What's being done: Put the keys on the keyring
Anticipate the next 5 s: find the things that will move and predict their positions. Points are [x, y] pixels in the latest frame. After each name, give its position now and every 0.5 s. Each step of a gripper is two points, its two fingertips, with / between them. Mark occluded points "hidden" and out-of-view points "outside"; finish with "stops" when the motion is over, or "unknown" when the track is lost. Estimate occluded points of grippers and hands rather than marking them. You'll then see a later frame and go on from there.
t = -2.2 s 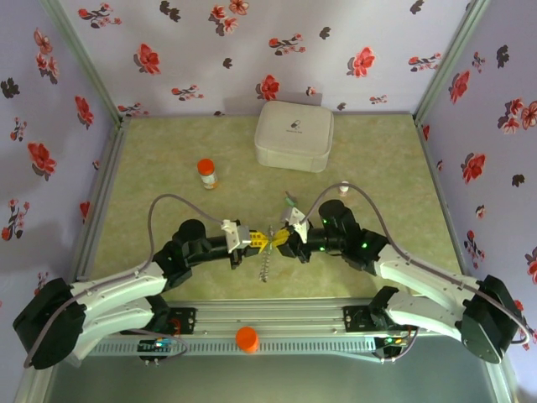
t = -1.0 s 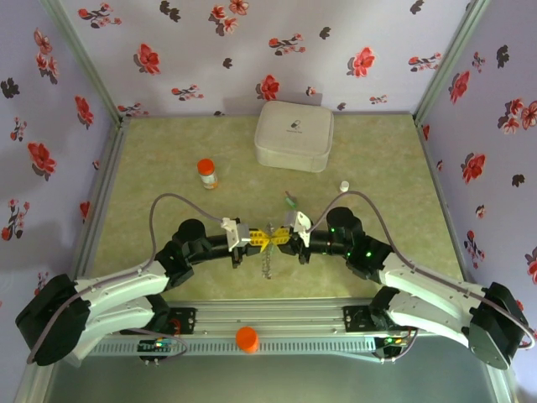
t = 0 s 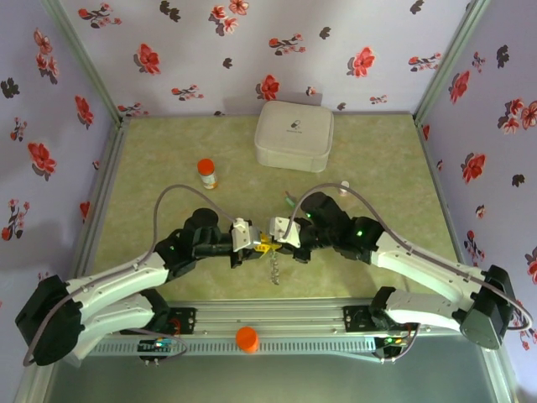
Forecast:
robot's right gripper: [273, 245]/[273, 245] [280, 246]/[282, 236] [277, 244]/[278, 240] [276, 244]/[276, 244] [277, 246]/[279, 238] [276, 240]/[276, 240] [278, 244]/[278, 243] [281, 248]/[282, 240] [280, 247]/[281, 239] [279, 247]/[279, 246] [279, 246]/[279, 246]

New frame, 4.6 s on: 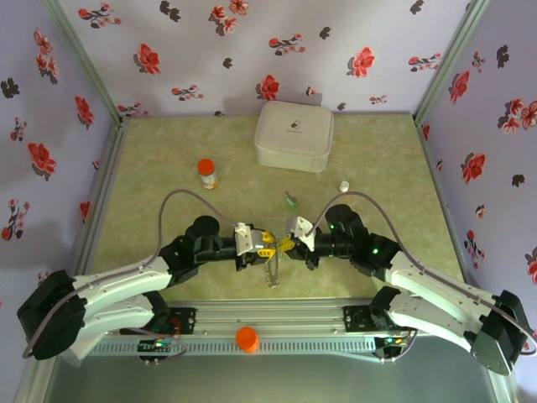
metal keyring disc: [272, 259] [274, 256] [279, 257] [279, 257] [279, 256] [281, 254] [281, 255] [282, 254] [274, 257] [273, 258] [279, 252]
robot's right gripper: [280, 247]/[281, 247] [279, 248]/[279, 247] [282, 247]/[284, 239] [284, 245]/[286, 241] [283, 245]/[283, 245] [283, 246]/[286, 237] [281, 243]/[281, 241] [282, 243]/[282, 243] [279, 247]/[279, 247] [285, 248]/[288, 237] [281, 243]/[283, 236]

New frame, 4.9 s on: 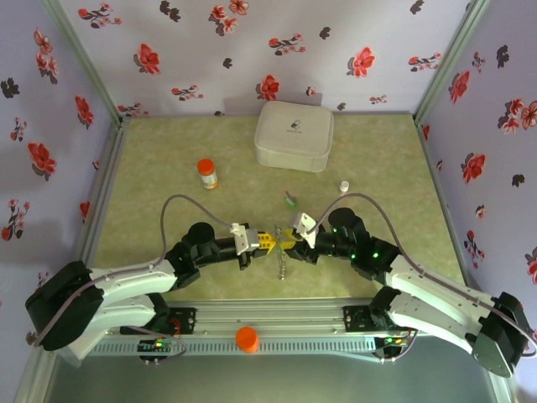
metal keyring disc: [279, 253] [276, 252] [272, 251] [274, 250] [275, 252] [274, 255] [273, 255] [274, 254] [272, 246] [252, 241] [245, 241]
green-headed key: [281, 243] [281, 242] [281, 243] [281, 242] [281, 241] [281, 242] [281, 242] [281, 240] [275, 234] [259, 231] [266, 238]
robot's left gripper: [277, 242]/[277, 242] [277, 241]/[277, 242] [278, 238]/[278, 239] [276, 240]/[276, 241] [274, 242]/[274, 243] [274, 244]/[274, 244] [274, 244]/[274, 244] [273, 244]/[273, 244] [254, 220]/[263, 237] [188, 196]/[208, 201] [180, 203]/[200, 205]
robot's right gripper: [281, 244]/[284, 235] [277, 247]/[280, 239] [279, 252]/[283, 237] [279, 243]/[280, 242] [283, 239]/[283, 239] [282, 249]/[282, 249] [280, 247]/[280, 247] [283, 238]/[283, 237] [282, 230]/[283, 230] [240, 218]/[240, 218] [276, 242]/[276, 241]

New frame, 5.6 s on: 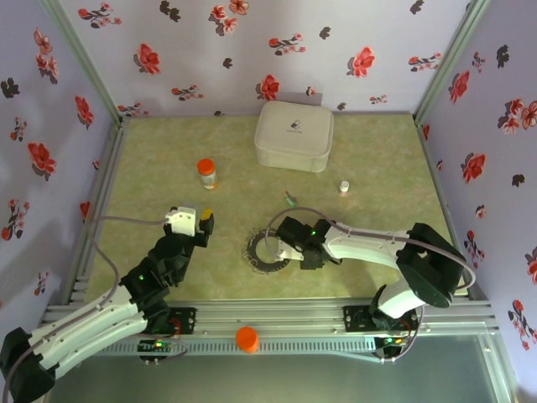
metal keyring disc: [269, 249] [269, 249] [269, 249] [269, 249] [269, 249] [269, 249] [273, 248] [281, 240] [285, 239] [279, 248] [277, 248]
green-headed key: [305, 255] [306, 256] [306, 256] [306, 256] [306, 256] [306, 256] [306, 256] [304, 245] [295, 238] [284, 242] [280, 242]
robot's left gripper: [188, 205]/[207, 208] [199, 204]/[218, 209] [223, 208]/[239, 214] [228, 208]/[243, 214] [228, 207]/[243, 212] [228, 206]/[242, 212] [227, 205]/[242, 211] [214, 200]/[230, 206] [239, 205]/[248, 214] [266, 234]/[267, 239] [269, 239]/[270, 245]
robot's right gripper: [311, 256]/[311, 248] [291, 237]/[298, 228] [300, 237]/[310, 237] [295, 239]/[301, 241] [293, 240]/[296, 241] [293, 240]/[295, 241] [295, 241]/[295, 241] [294, 214]/[294, 214] [285, 225]/[285, 225] [274, 237]/[274, 237] [270, 238]/[270, 238]

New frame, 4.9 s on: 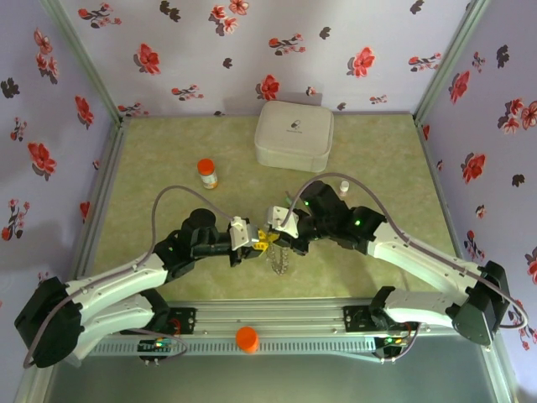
metal keyring disc: [278, 248] [275, 250] [272, 253] [273, 253] [275, 252] [278, 251] [276, 252] [272, 257] stops
green-headed key: [281, 242] [277, 245] [273, 248] [274, 249] [276, 247] [279, 246] [277, 247] [273, 252] stops
robot's right gripper: [270, 238]/[270, 238] [269, 241]/[269, 241] [281, 236]/[283, 227] [275, 243]/[276, 237] [273, 242]/[273, 241] [279, 239]/[279, 239] [276, 245]/[276, 245] [276, 247]/[276, 244] [278, 246]/[280, 237] [275, 248]/[276, 242] [274, 245]/[274, 245]

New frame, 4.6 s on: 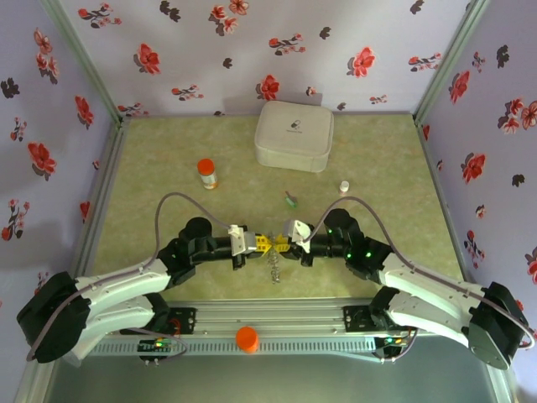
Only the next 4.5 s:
metal keyring disc: [274, 256] [271, 257] [280, 257] [290, 258] [298, 258] [297, 259] [296, 258] [291, 256] [284, 254] [285, 253]
green-headed key: [274, 253] [273, 254] [282, 254] [292, 254] [299, 254] [299, 254] [299, 254] [294, 252] [287, 249] [287, 249]
green-headed key: [290, 200] [290, 200] [290, 200] [290, 200] [290, 200] [291, 200] [287, 204] [267, 223] [243, 246] [243, 244]
robot's left gripper: [272, 245]/[272, 245] [269, 231]/[273, 251] [240, 191]/[262, 209] [263, 178]/[289, 183] [273, 203]/[288, 198] [288, 200]/[294, 197] [289, 199]/[289, 199] [264, 217]/[264, 216] [236, 239]/[238, 238] [217, 238]/[233, 234]
robot's right gripper: [275, 247]/[276, 243] [276, 245]/[276, 245] [293, 242]/[293, 242] [303, 246]/[303, 246] [304, 246]/[304, 245] [304, 245]/[304, 245] [304, 245]/[304, 245] [297, 245]/[297, 245] [290, 242]/[290, 242] [290, 240]/[290, 240]

